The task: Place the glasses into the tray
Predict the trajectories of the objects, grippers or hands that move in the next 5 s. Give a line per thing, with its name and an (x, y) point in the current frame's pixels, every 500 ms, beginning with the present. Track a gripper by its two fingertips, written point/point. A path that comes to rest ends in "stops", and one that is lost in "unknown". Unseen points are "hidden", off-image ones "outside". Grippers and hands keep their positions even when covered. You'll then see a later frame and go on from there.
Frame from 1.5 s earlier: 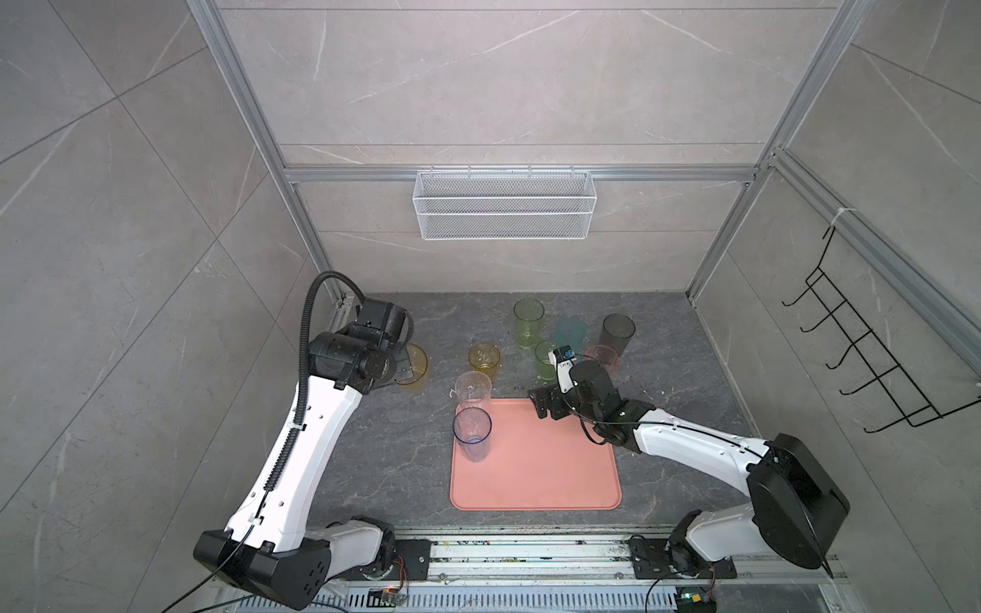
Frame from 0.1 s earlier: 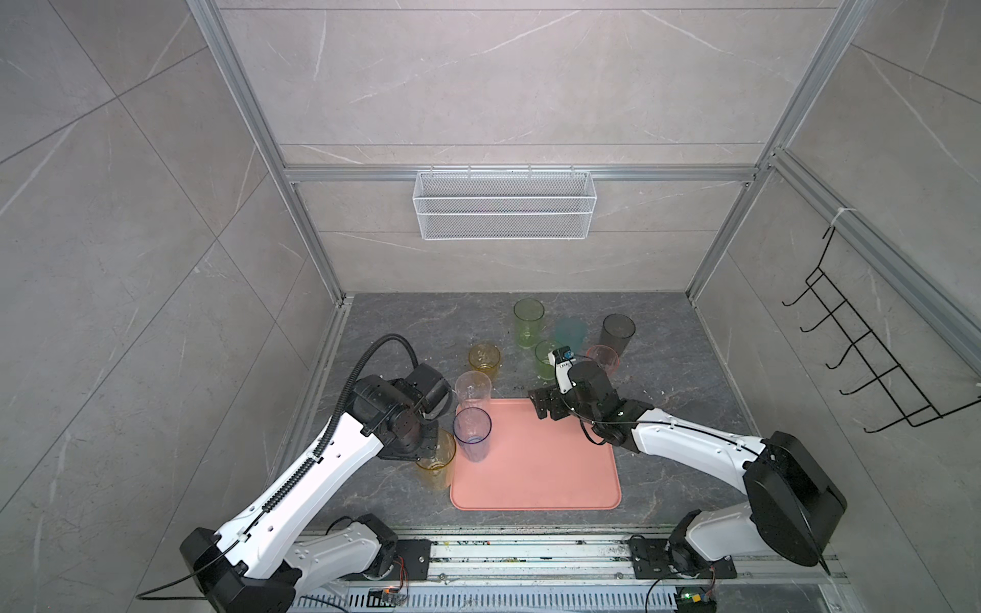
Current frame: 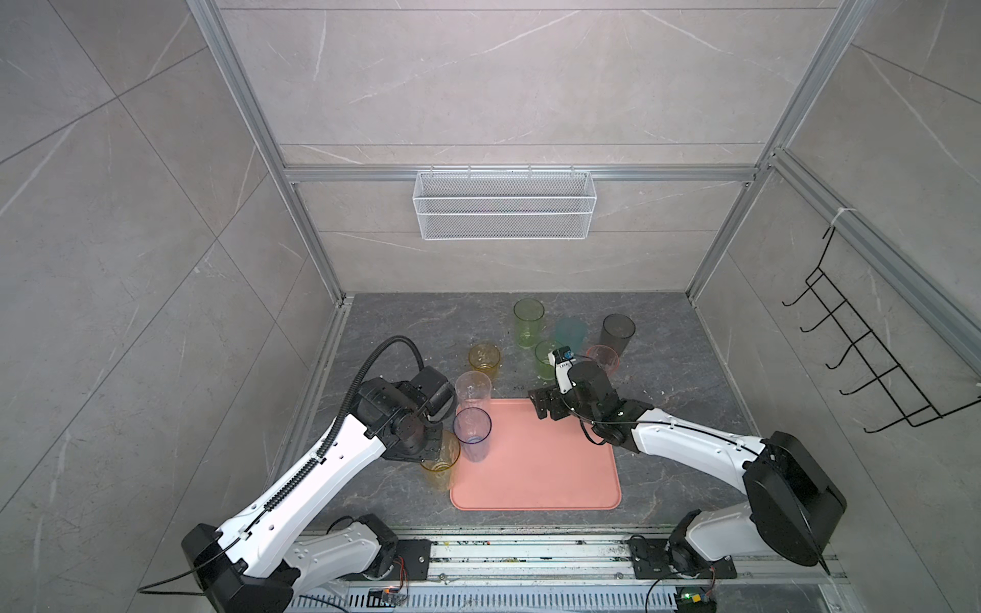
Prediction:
tall amber glass: (440, 461) (453, 466) (466, 470) stops
left gripper: (425, 458)/(432, 454) (438, 464)/(445, 460) (451, 470)/(458, 466) (454, 472)/(461, 467) (458, 474)/(466, 469) (458, 472)/(471, 464) (451, 449)/(468, 440) (440, 434)/(455, 423) (427, 428)/(438, 411) (424, 431)/(428, 406) (424, 435)/(425, 403)
right gripper: (540, 417)/(530, 392) (540, 417)/(530, 392) (540, 417)/(530, 392) (540, 417)/(530, 392) (540, 417)/(530, 392) (540, 417)/(530, 392) (541, 417)/(532, 392) (541, 392)/(533, 365) (534, 353)/(531, 327) (535, 328)/(535, 302) (532, 315)/(534, 290)

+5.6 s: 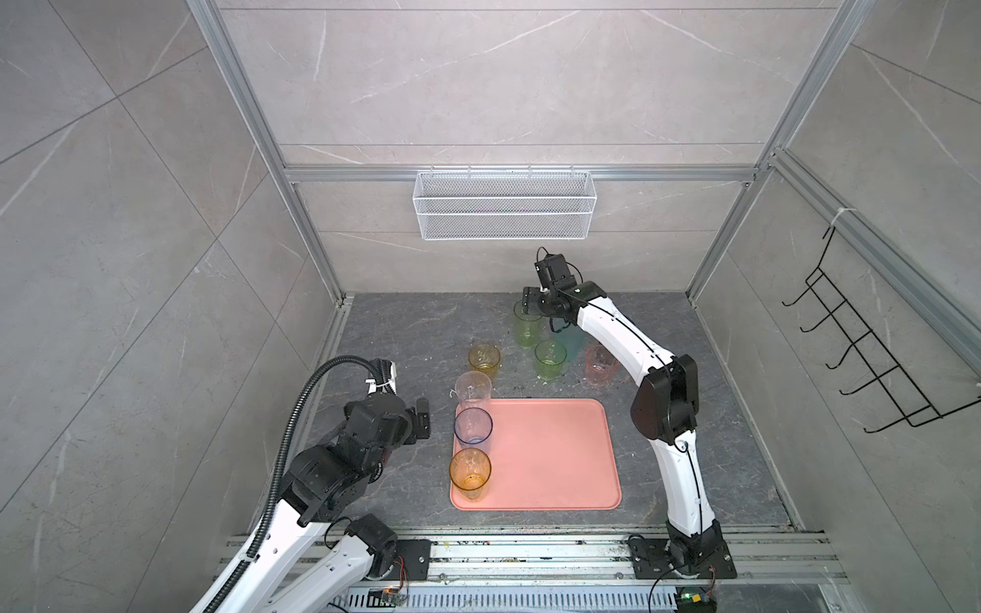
tall light green glass: (527, 322) (527, 322) (527, 322) (525, 320) (523, 319) (523, 320) (537, 316) (541, 349) (544, 382) (546, 392) (544, 400)
right gripper: (526, 314)/(526, 290) (526, 317)/(524, 296) (527, 320)/(526, 300) (528, 320)/(527, 306) (529, 320)/(529, 311) (530, 322)/(530, 313) (553, 322)/(553, 313) (559, 351)/(557, 342) (563, 382)/(559, 372) (563, 391)/(558, 383) (556, 398)/(550, 391)

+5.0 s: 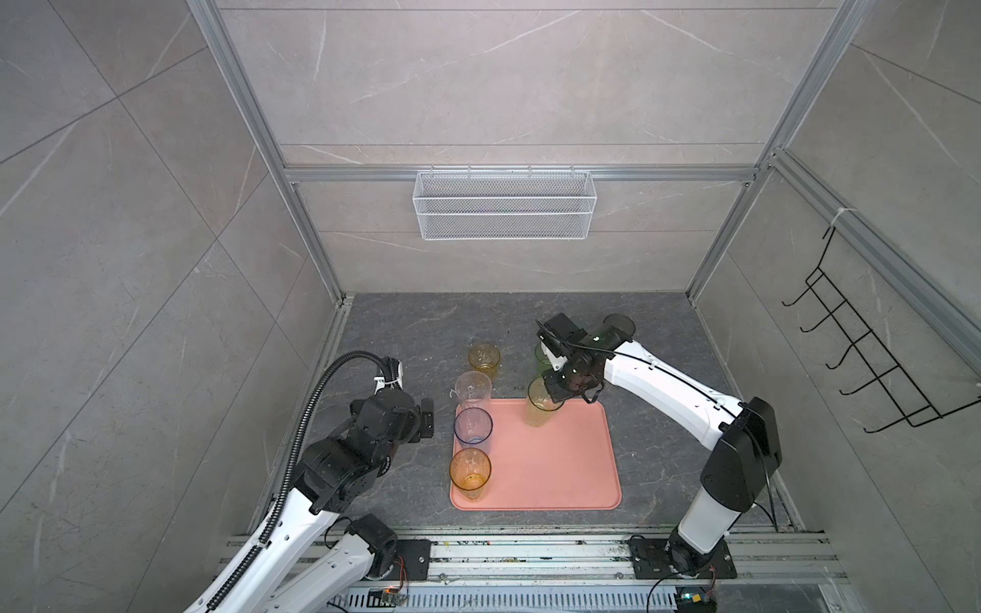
right gripper: (556, 398)/(550, 391) (553, 398)/(547, 391) (550, 398)/(544, 390) (548, 396)/(541, 386) (547, 392)/(537, 377) (550, 379)/(540, 358) (564, 353)/(559, 325) (583, 333)/(582, 306) (578, 337)/(578, 311) stops

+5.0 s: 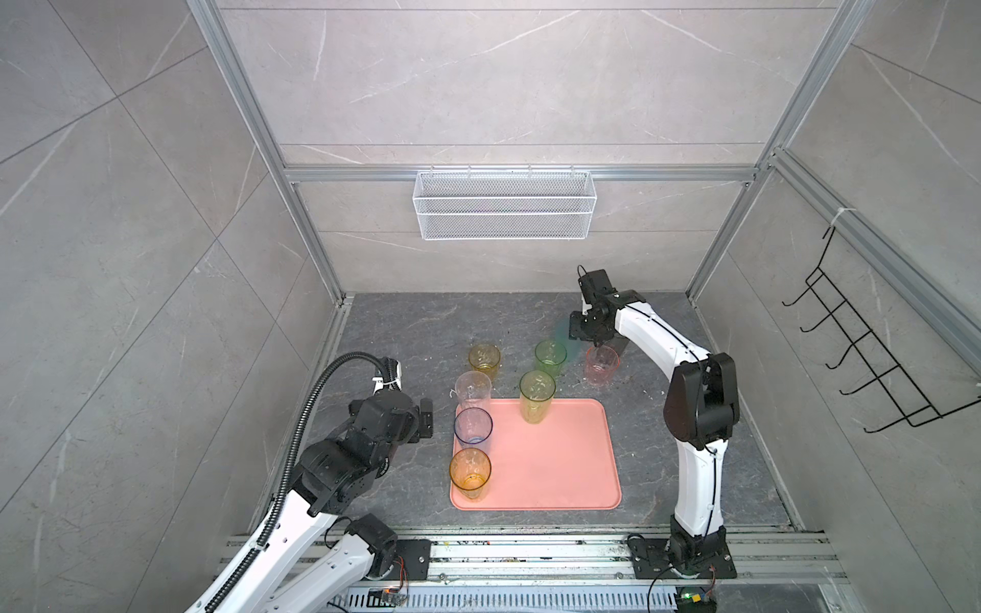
frosted teal glass: (567, 337) (567, 336) (564, 332) (560, 327) (569, 322) (589, 323) (596, 372) (590, 418) (572, 434) (553, 439) (542, 441)
right gripper: (572, 339)/(572, 314) (570, 334)/(570, 315) (568, 330)/(568, 318) (568, 327)/(568, 318) (578, 322)/(578, 312) (602, 323)/(602, 314) (611, 375)/(609, 365) (604, 422)/(600, 413) (584, 440)/(580, 431) (563, 445)/(559, 436) (551, 446)/(547, 437)

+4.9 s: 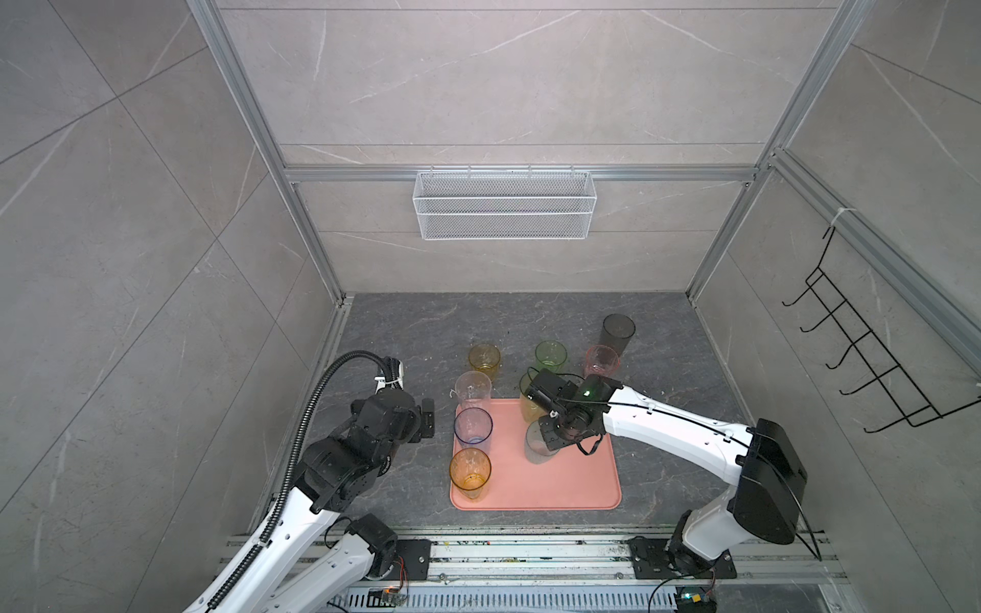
right gripper: (552, 446)/(547, 437) (547, 444)/(543, 437) (547, 444)/(541, 435) (548, 444)/(540, 426) (552, 433)/(543, 410) (566, 406)/(559, 378) (585, 369)/(583, 337) (596, 343)/(597, 314) (611, 333)/(616, 305) (618, 334)/(625, 309) (620, 336)/(626, 314)

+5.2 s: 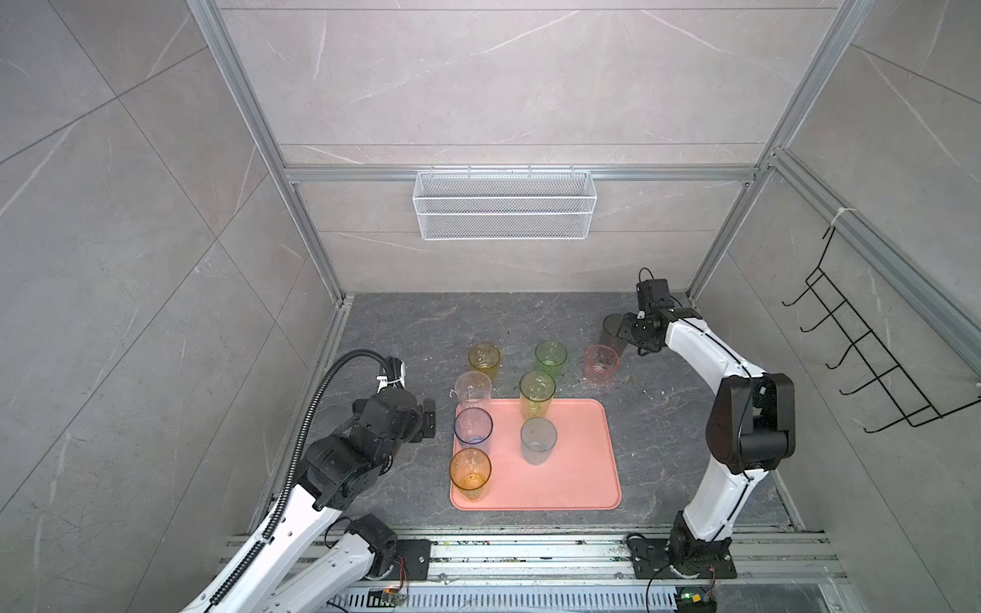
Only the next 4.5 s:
dark smoky glass: (616, 336) (616, 336) (616, 336) (614, 334) (614, 331) (619, 327) (621, 334) (613, 367) (605, 412) (594, 449)
right gripper: (621, 337)/(627, 316) (621, 336)/(627, 317) (622, 336)/(627, 318) (623, 334)/(627, 321) (626, 332)/(628, 323) (633, 330)/(635, 321) (641, 336)/(642, 327) (635, 367)/(635, 357) (627, 412)/(623, 401) (615, 449)/(610, 438)

